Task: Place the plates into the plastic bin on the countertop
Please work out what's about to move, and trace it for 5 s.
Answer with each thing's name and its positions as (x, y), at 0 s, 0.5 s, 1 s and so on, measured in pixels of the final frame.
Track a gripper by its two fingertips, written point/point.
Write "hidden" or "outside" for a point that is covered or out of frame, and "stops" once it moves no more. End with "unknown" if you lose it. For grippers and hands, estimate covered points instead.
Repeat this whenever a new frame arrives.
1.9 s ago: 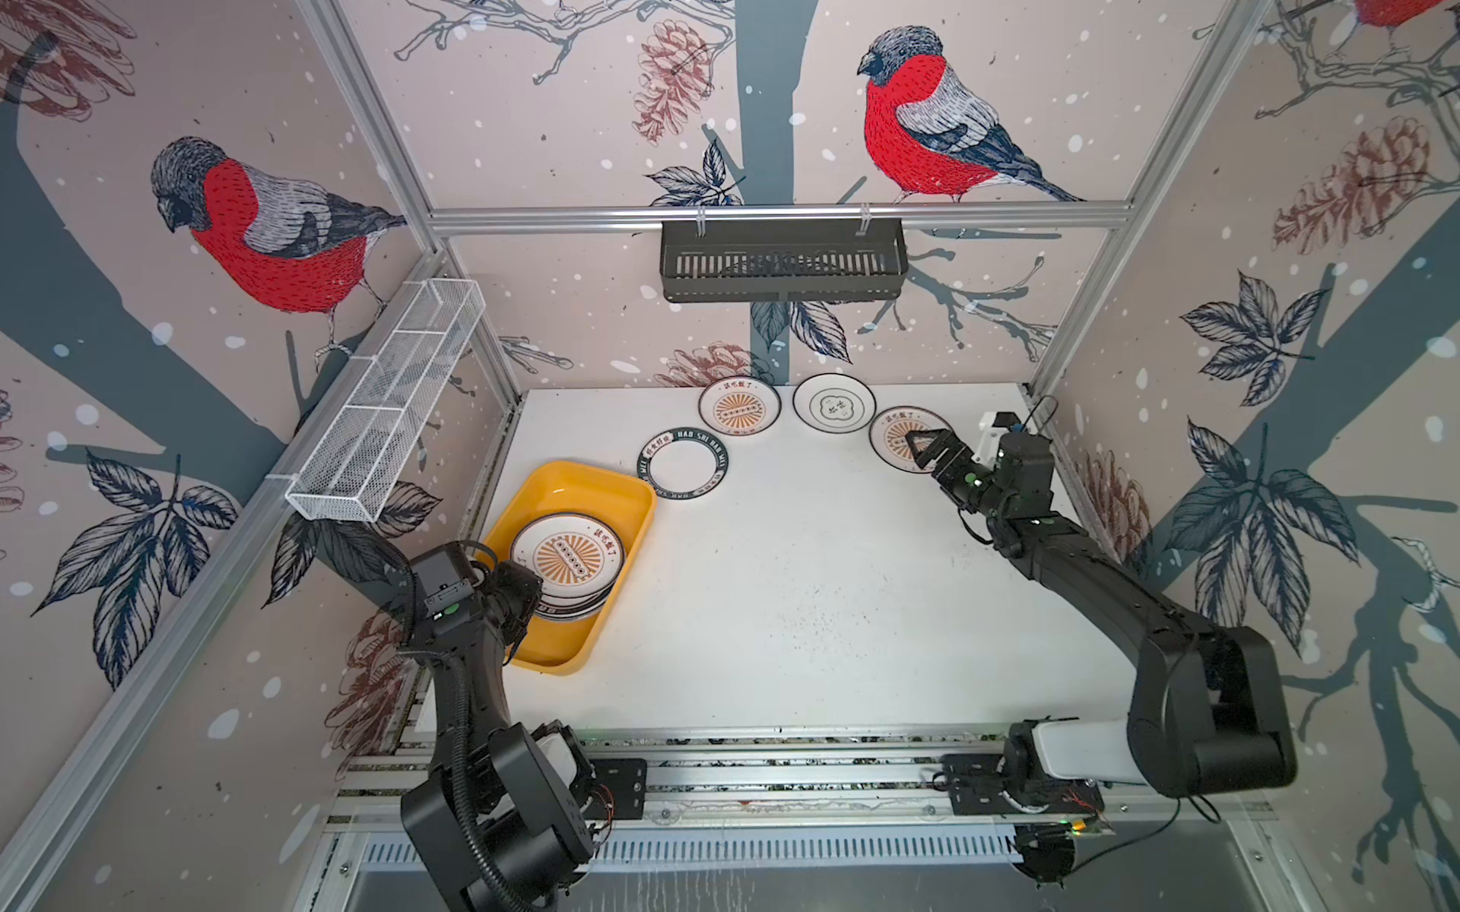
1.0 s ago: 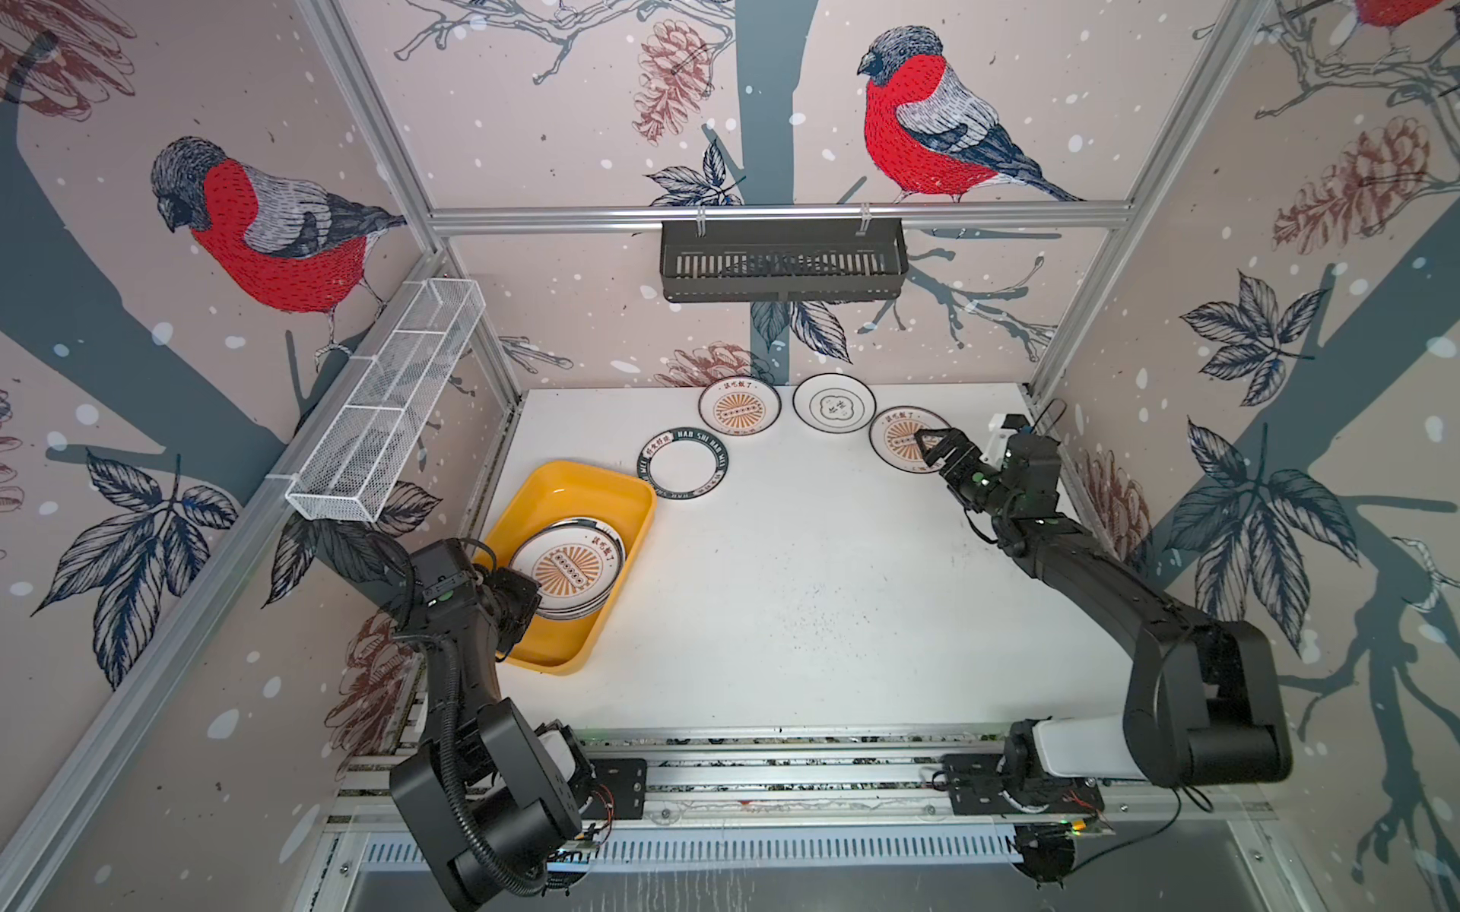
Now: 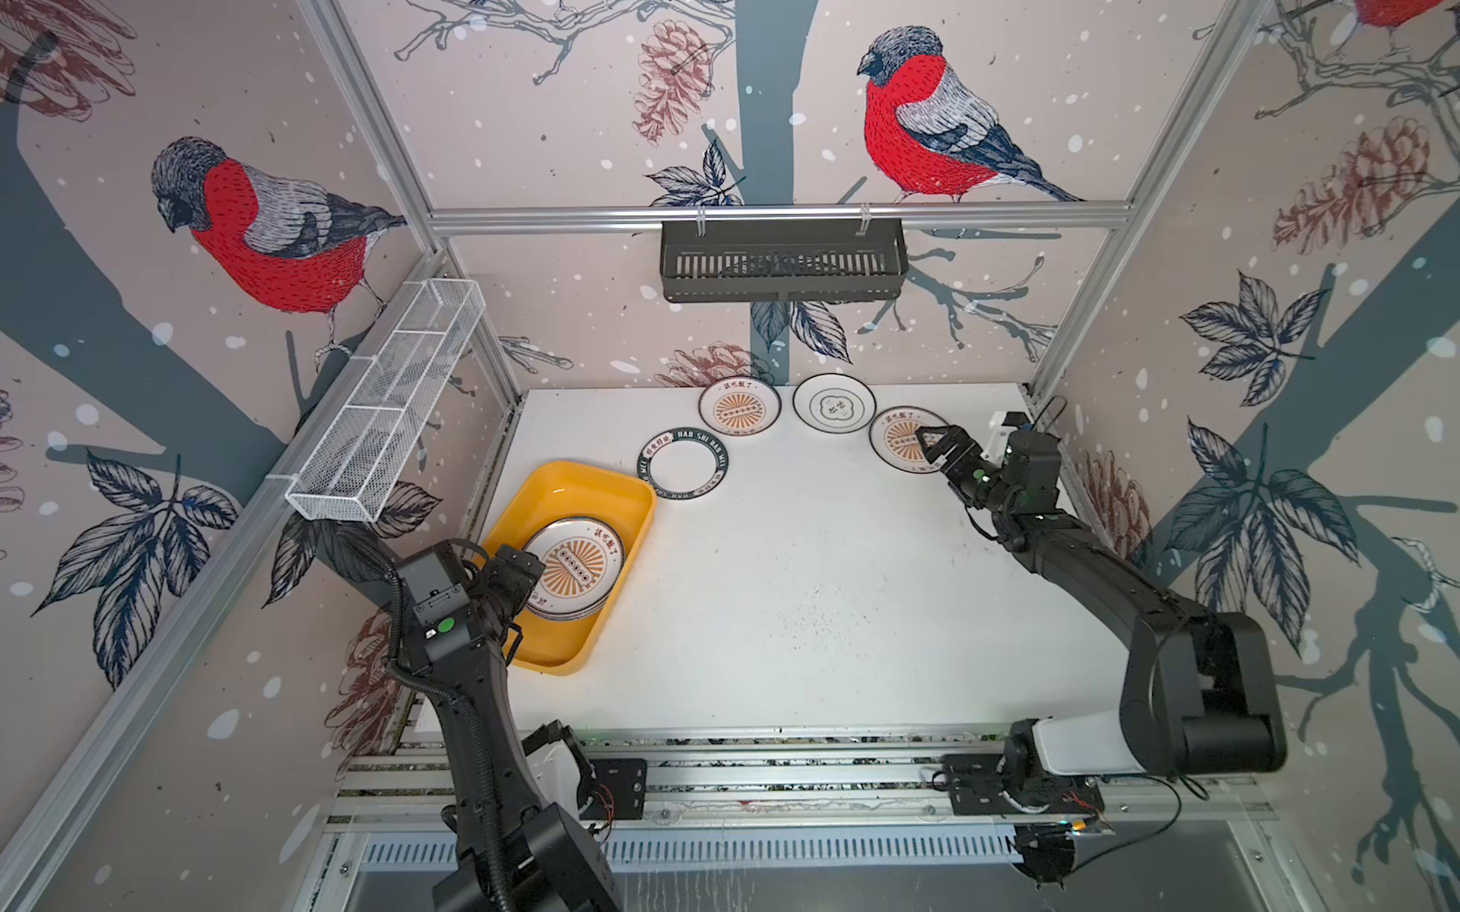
robot's left gripper: (506, 608)/(533, 557) (515, 572)/(544, 525) (558, 516)/(587, 490) (630, 498)/(663, 484) (681, 440)/(717, 434) (728, 437)/(766, 439) (732, 449)/(771, 457) stops
robot's right gripper: (919, 431)/(945, 463) (923, 421)/(949, 455) (927, 419)/(953, 453) (934, 423)/(962, 458) (957, 437)/(984, 475) (961, 451)/(988, 490) (930, 462)/(953, 502) (916, 455)/(932, 492) (918, 453)/(923, 479) (925, 476)/(925, 482) (927, 475)/(927, 479)

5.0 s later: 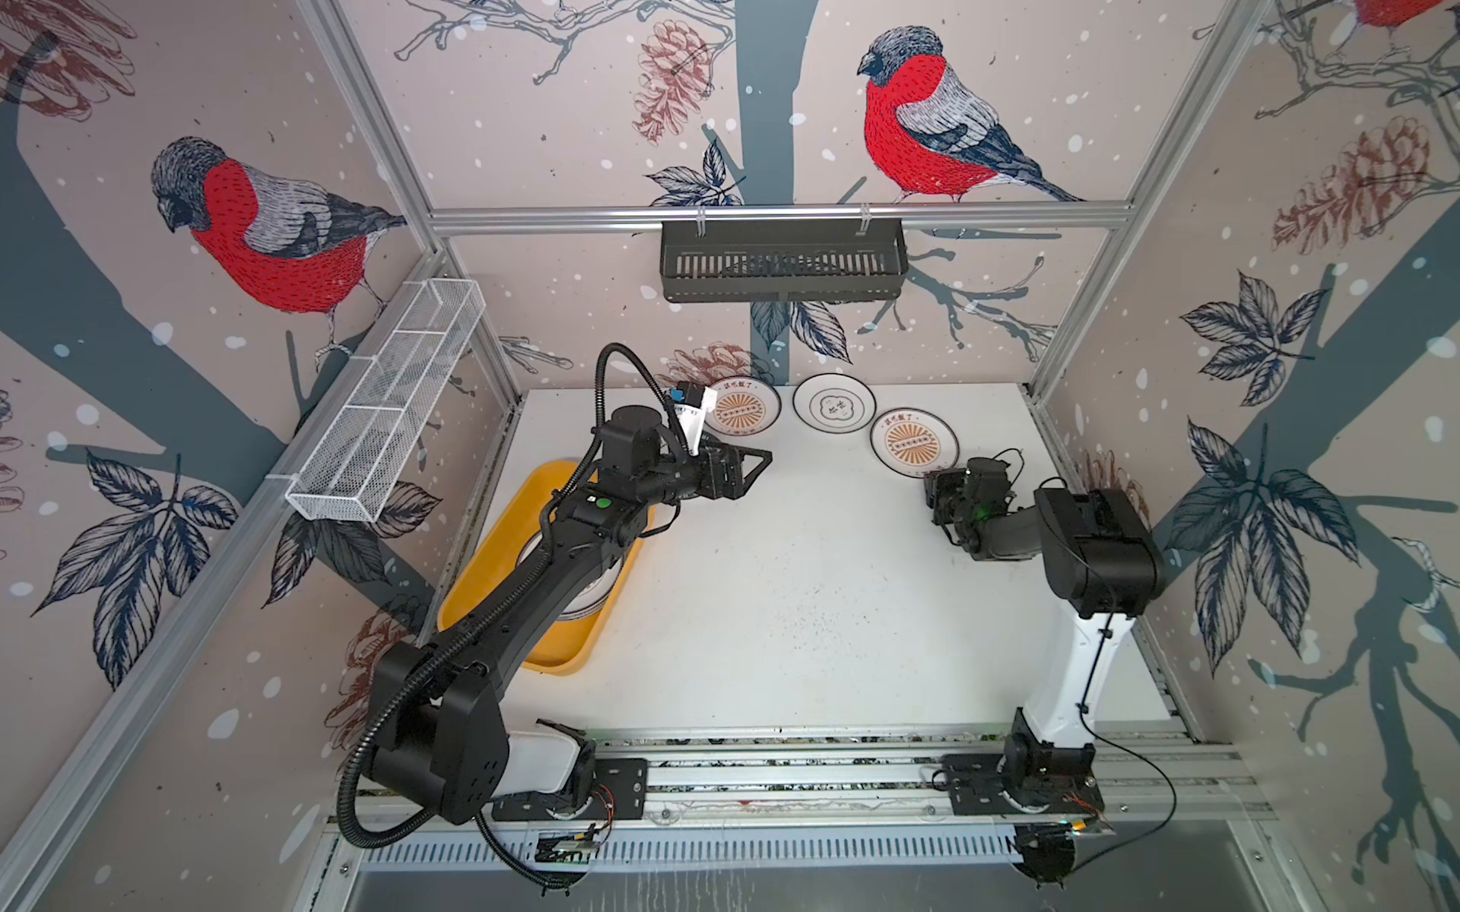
orange sunburst plate: (915, 442) (924, 435) (892, 428) (836, 436) (794, 449) (782, 447) (780, 449) (779, 449) (764, 447) (715, 449) (632, 487)
robot's left gripper: (731, 448)/(770, 456) (730, 448)/(769, 456) (722, 449)/(764, 453) (725, 464)/(766, 465) (724, 471)/(753, 465) (727, 469)/(745, 463) (736, 461)/(738, 460) (735, 460)/(737, 459) (723, 451)/(725, 450) (671, 466)/(673, 465) (596, 519)/(598, 517)
robot's right gripper: (927, 475)/(927, 479) (941, 468)/(942, 470) (922, 452)/(924, 455) (877, 454)/(879, 456) (840, 461)/(842, 462) (832, 457)/(834, 459) (830, 460)/(832, 462) (818, 449)/(836, 465) (840, 432)/(873, 447) (872, 428)/(910, 443) (872, 427)/(908, 442)

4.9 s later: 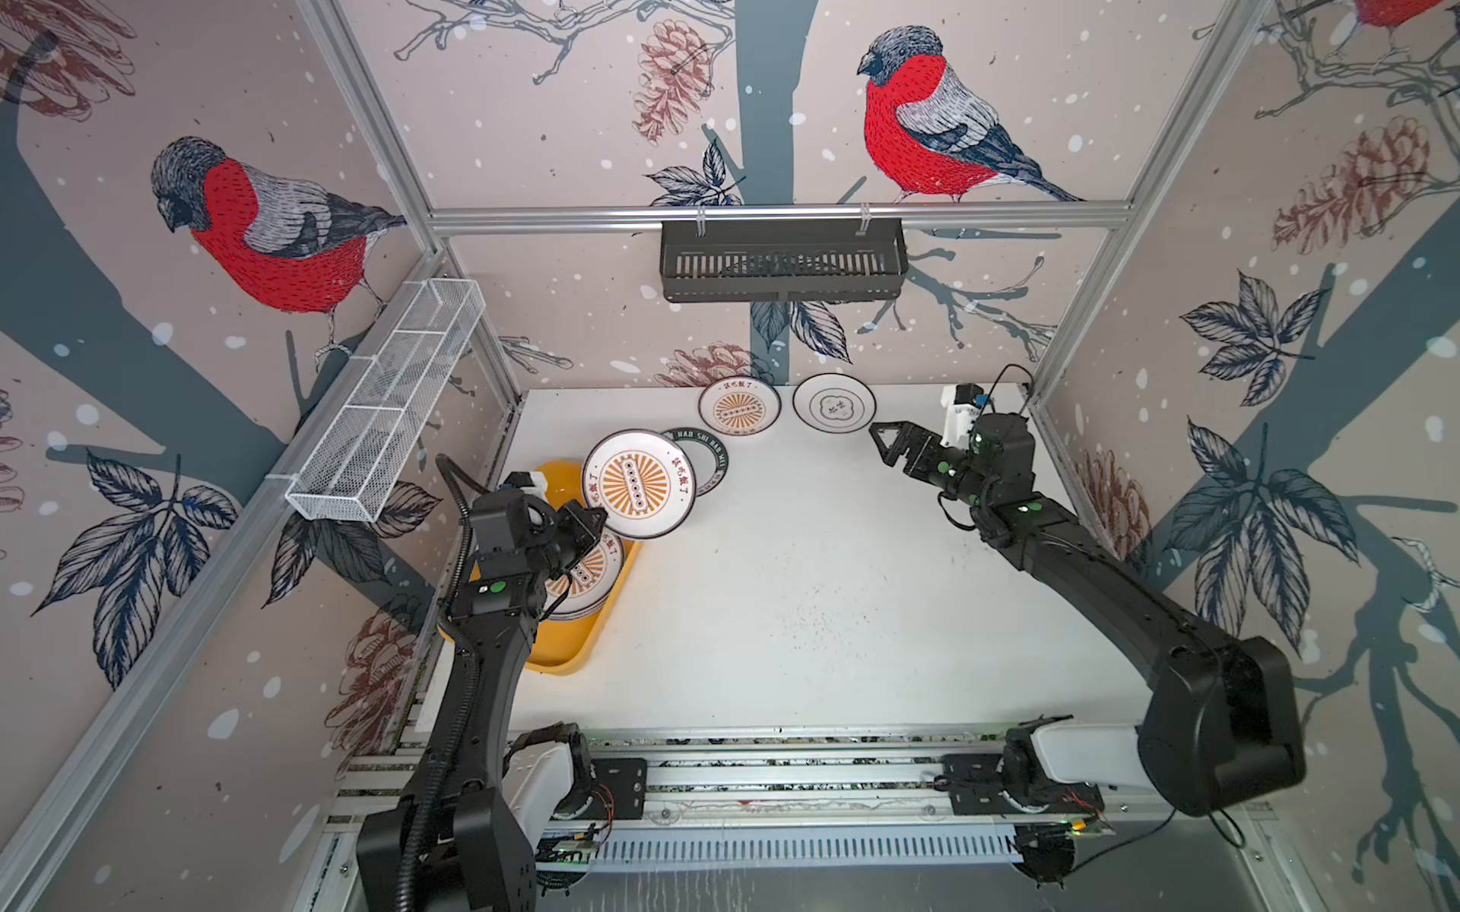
orange sunburst plate: (639, 483) (588, 510) (566, 527) (569, 547) (570, 551) (568, 556) stops
robot's left gripper: (603, 513)/(605, 511) (558, 544)/(559, 542) (539, 564)/(541, 561) (545, 584)/(547, 581) (547, 590)/(548, 587) (547, 596)/(548, 593) (546, 607)/(550, 597) (539, 617)/(550, 586) (515, 583)/(544, 537) (551, 522)/(592, 502) (629, 493)/(667, 489)
robot's right gripper: (873, 427)/(909, 442) (856, 431)/(888, 444) (817, 440)/(843, 444) (806, 444)/(826, 445) (806, 443)/(827, 445) (806, 443)/(827, 446) (808, 443)/(830, 446) (811, 444)/(833, 448) (808, 437)/(832, 443) (766, 442)/(794, 454) (725, 452)/(753, 468)

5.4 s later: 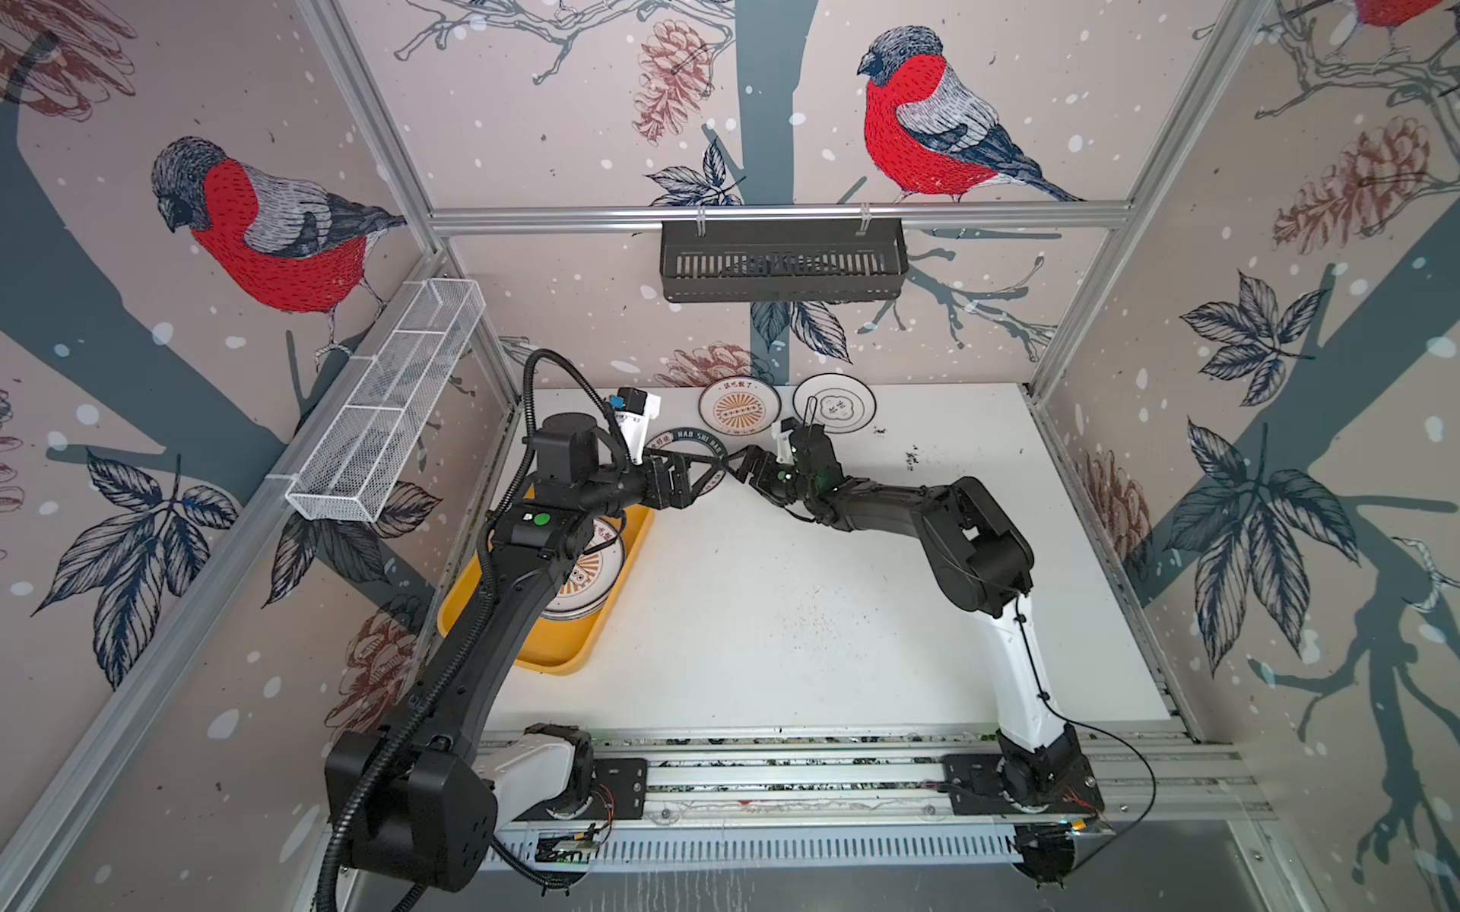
green-rimmed plate: (682, 463) (682, 463) (682, 462) (682, 461) (682, 459) (693, 462) (713, 460) (715, 454) (702, 457) (692, 462) (689, 464)
robot's left gripper: (678, 456)/(718, 463) (684, 477)/(722, 483) (685, 481)/(723, 485) (683, 480)/(721, 484) (684, 481)/(722, 485) (680, 481)/(719, 484) (666, 483)/(708, 481) (631, 489)/(672, 474) (622, 492)/(654, 475) (630, 491)/(650, 478) (639, 486)/(646, 482)
robot's right gripper: (720, 461)/(747, 480) (712, 460)/(733, 478) (706, 461)/(722, 479) (712, 474)/(718, 482) (716, 477)/(717, 479) (725, 479)/(727, 481) (748, 471)/(750, 473) (754, 465)/(755, 468) (743, 467)/(745, 469) (733, 473)/(734, 474) (729, 474)/(730, 475)

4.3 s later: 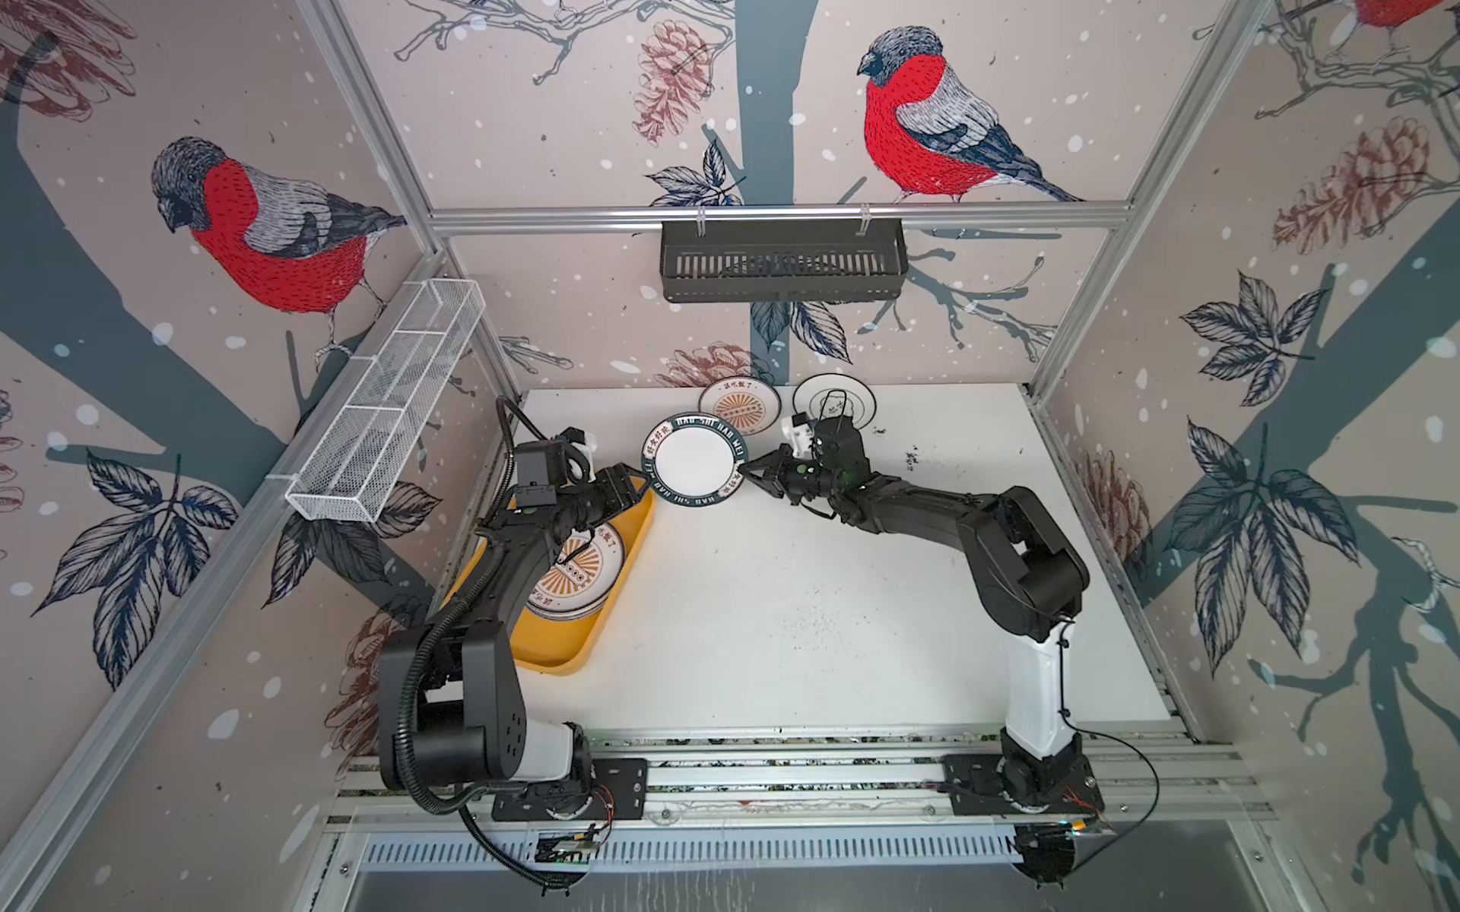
green-rimmed plate: (693, 461) (690, 463) (687, 466) (684, 467) (684, 464) (679, 471) (631, 496) (566, 533) (565, 548) stops
robot's left gripper: (626, 493)/(651, 478) (633, 490)/(648, 480) (643, 479)/(644, 478) (643, 481)/(645, 480) (642, 479)/(643, 477) (637, 488)/(638, 486) (585, 517)/(586, 515) (535, 570)/(536, 567) (541, 586)/(542, 584) stops
robot's right gripper: (738, 468)/(739, 470) (731, 473)/(733, 474) (729, 476)/(730, 477) (724, 465)/(734, 477) (736, 437)/(758, 457) (792, 416)/(819, 434) (831, 413)/(860, 432) stops

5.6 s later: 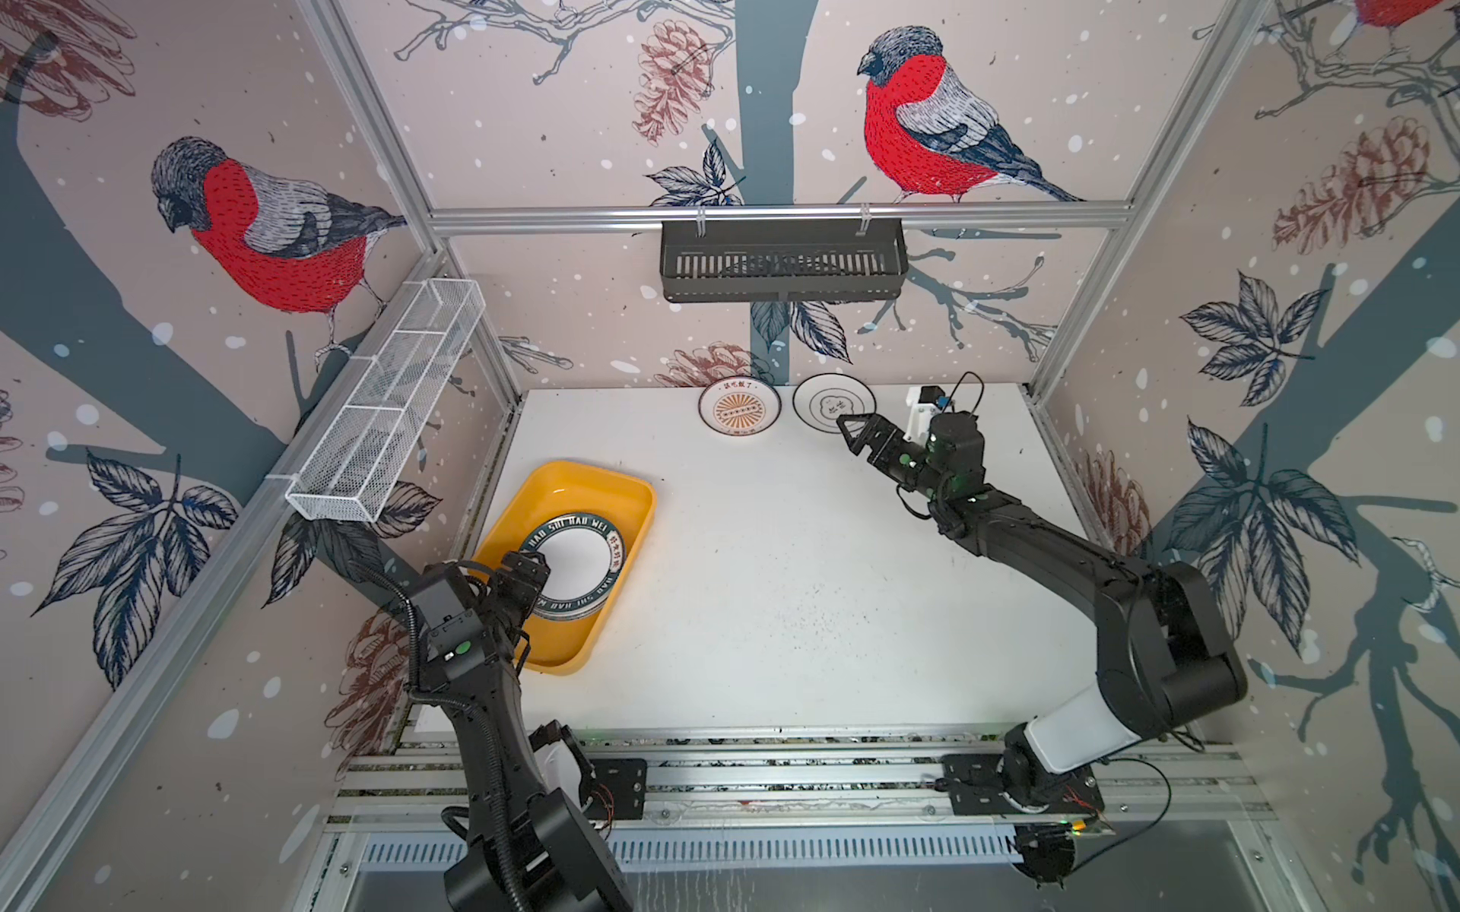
robot's left gripper: (518, 603)/(540, 555) (513, 562)/(547, 520) (614, 504)/(653, 490) (678, 445)/(717, 445) (741, 423)/(780, 432) (756, 452)/(795, 468) (751, 453)/(791, 469) (746, 455)/(788, 471) (743, 454)/(786, 469) (727, 445)/(772, 456) (704, 449)/(746, 447)
robot's right gripper: (840, 419)/(870, 440) (843, 418)/(874, 442) (842, 421)/(870, 451) (835, 411)/(858, 444) (837, 410)/(856, 444) (841, 405)/(856, 437) (843, 412)/(850, 432) (850, 425)/(851, 429) (855, 432)/(856, 434) (859, 442)/(860, 444) (833, 450)/(835, 452)

